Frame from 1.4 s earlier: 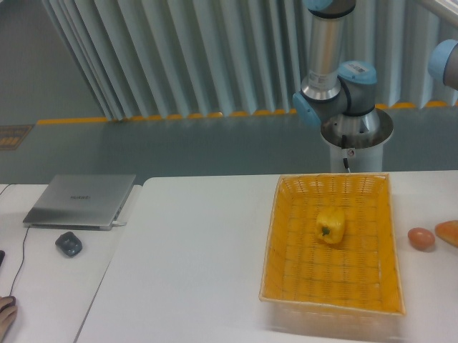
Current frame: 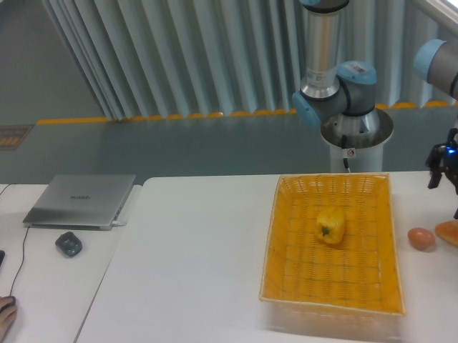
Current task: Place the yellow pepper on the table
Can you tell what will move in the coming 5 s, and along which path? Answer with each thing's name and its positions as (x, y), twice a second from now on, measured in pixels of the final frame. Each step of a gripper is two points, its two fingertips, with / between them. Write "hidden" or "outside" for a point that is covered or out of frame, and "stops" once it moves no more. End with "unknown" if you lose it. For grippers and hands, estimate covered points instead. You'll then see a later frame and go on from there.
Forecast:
yellow bell pepper: (331, 225) (331, 225) (331, 225) (331, 225) (331, 225) (331, 225) (331, 226) (334, 228) (352, 223) (371, 218) (428, 211)
gripper: outside/(432, 189) (412, 211)/(383, 187) (379, 208)/(348, 187) (360, 205)/(328, 188) (351, 214)/(319, 201) (347, 226)/(315, 215) (349, 234)/(317, 224) (344, 237)/(324, 230) (341, 236)/(327, 232) (355, 225)/(339, 221) (443, 217)/(425, 211)

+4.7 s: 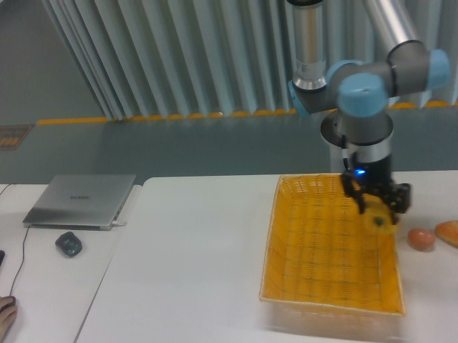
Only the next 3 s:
yellow bell pepper: (379, 216) (443, 216) (457, 232) (456, 245) (452, 263) stops
gripper: (390, 221)/(373, 216) outside/(452, 213) outside outside/(456, 237) outside/(448, 231) outside/(449, 215) outside

